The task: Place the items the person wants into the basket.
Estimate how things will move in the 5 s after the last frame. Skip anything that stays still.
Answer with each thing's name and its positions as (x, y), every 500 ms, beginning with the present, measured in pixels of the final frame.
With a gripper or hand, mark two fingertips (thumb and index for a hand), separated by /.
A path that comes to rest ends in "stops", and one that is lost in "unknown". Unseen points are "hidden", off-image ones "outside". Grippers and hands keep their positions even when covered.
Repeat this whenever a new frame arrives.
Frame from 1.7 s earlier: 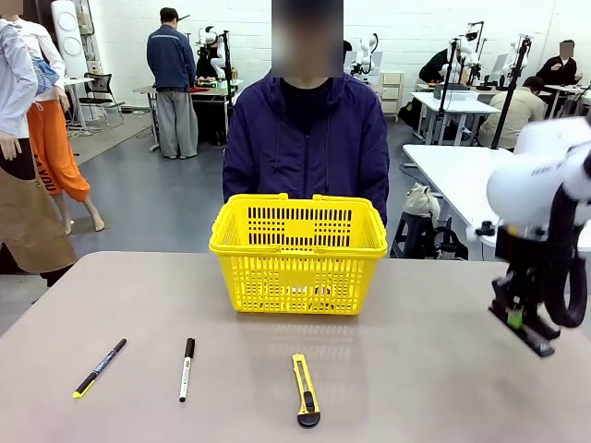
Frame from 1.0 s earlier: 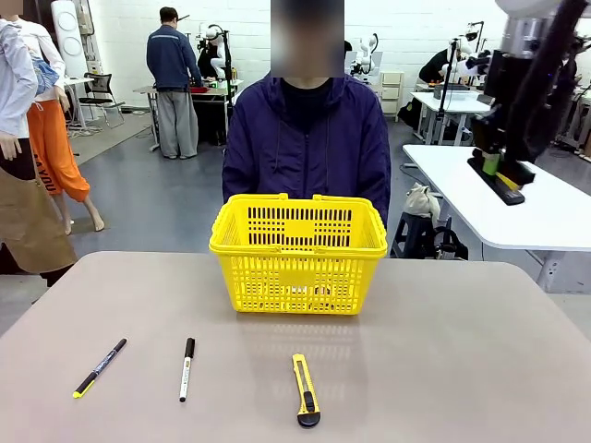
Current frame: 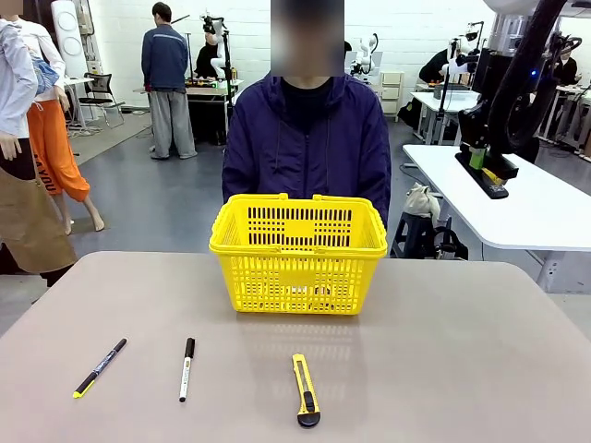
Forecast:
black stapler: (486, 170) (403, 166) (341, 173) (326, 191) (319, 209) (317, 218) (312, 232) (306, 249) (298, 273) (295, 281) (295, 281)
robot's right gripper: (492, 166)/(477, 167) (397, 162)/(386, 166) (343, 167)/(335, 171) (320, 200)/(315, 206) (320, 211)/(315, 217) (319, 212)/(315, 217) (312, 240)/(308, 245) (309, 255)/(307, 260) (310, 247)/(304, 260) (309, 244)/(302, 259) (311, 240)/(303, 254)

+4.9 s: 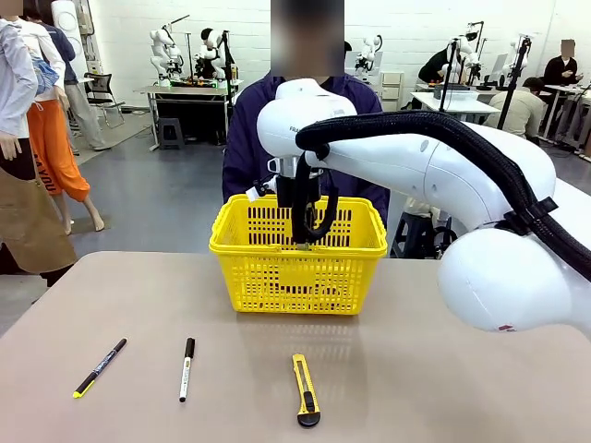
robot's right gripper: (310, 243)/(302, 258) (330, 196)/(314, 212) (393, 208)/(365, 227) (449, 281)/(415, 309) (446, 280)/(412, 305) (446, 281)/(412, 307) (446, 281)/(412, 307) (446, 281)/(412, 307) (459, 256)/(427, 280) outside outside

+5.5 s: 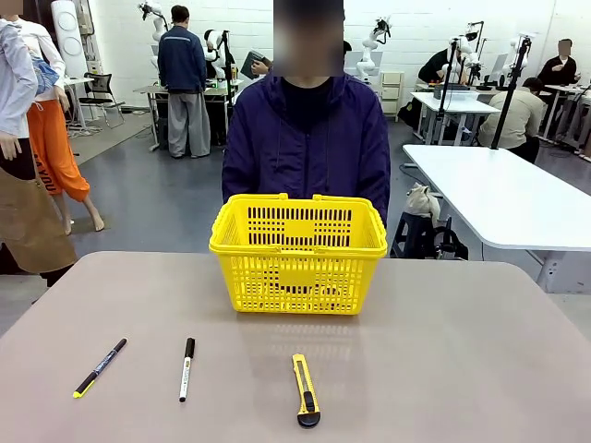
person's hand: outside outside outside (189, 268)/(177, 284) (199, 277)/(187, 298) (203, 282)/(191, 307) (202, 282)/(189, 308) (201, 281)/(187, 305) (204, 276)/(189, 299) (206, 273)/(192, 296) (208, 271)/(194, 294)
robot's left gripper: outside outside outside outside outside outside (40, 243)/(20, 229) (109, 255)/(68, 242) (125, 278)/(80, 264) stops

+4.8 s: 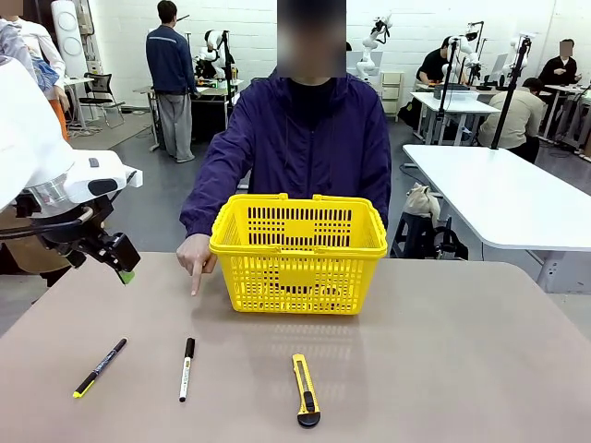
white marker with black cap: (187, 369) (187, 369) (187, 369) (187, 369) (187, 369) (187, 369) (187, 369) (187, 369) (189, 369) (175, 372) (128, 288)
person's hand: (208, 271)/(194, 294) (208, 271)/(193, 294) (209, 270)/(195, 293) (209, 270)/(195, 293) (209, 270)/(195, 293) (209, 270)/(195, 293) (209, 270)/(195, 293) (209, 270)/(195, 293) (209, 270)/(195, 293) (208, 271)/(193, 293) (197, 259)/(190, 271)
robot's left gripper: (126, 278)/(81, 264) (140, 298)/(91, 288) (186, 345)/(138, 337) (204, 364)/(158, 358) (206, 379)/(161, 372) (206, 383)/(160, 376) (192, 388)/(175, 385) (186, 384)/(183, 383) (188, 382)/(182, 381) (169, 384)/(164, 382) (122, 299)/(116, 297)

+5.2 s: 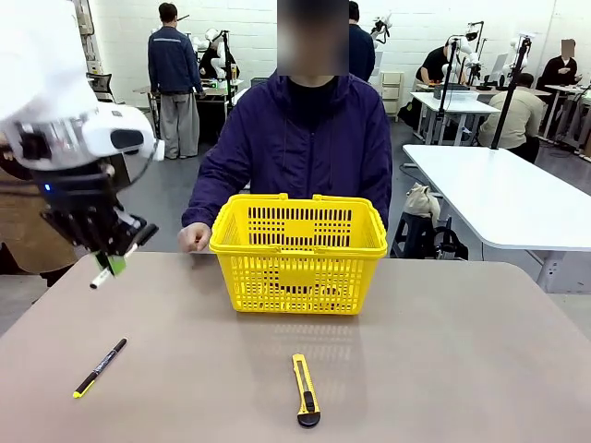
white marker with black cap: (124, 257) (125, 240) (125, 241) (175, 217) (260, 191) (274, 200) (282, 207) (285, 217) (291, 247) (292, 255) (293, 254)
robot's left gripper: (117, 269)/(110, 267) (117, 253)/(110, 252) (117, 254)/(111, 252) (164, 226)/(160, 224) (249, 200)/(246, 198) (272, 214)/(269, 212) (271, 214)/(268, 211) (275, 224)/(273, 222) (279, 251)/(277, 249) (278, 267)/(276, 265) (283, 259)/(281, 257)

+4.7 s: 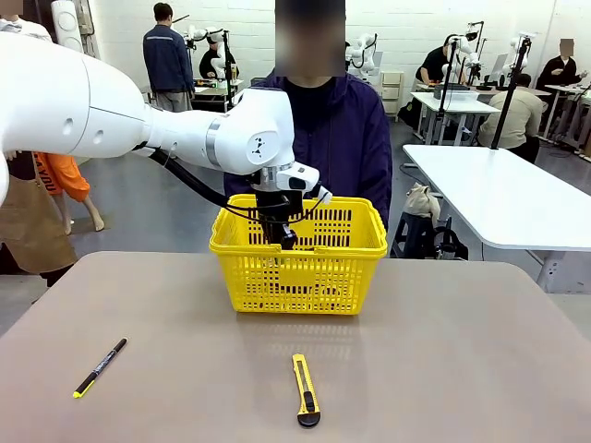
white marker with black cap: (293, 258) (293, 251) (295, 269) (297, 280) (297, 285) stops
robot's left gripper: (280, 264)/(278, 262) (285, 259)/(280, 253) (290, 256)/(279, 245) (292, 258)/(275, 240) (292, 253)/(274, 235) (285, 211)/(263, 192) (209, 195)/(184, 171) (156, 218)/(129, 194) (152, 224)/(125, 202) (153, 221)/(126, 199) (142, 206)/(118, 190)

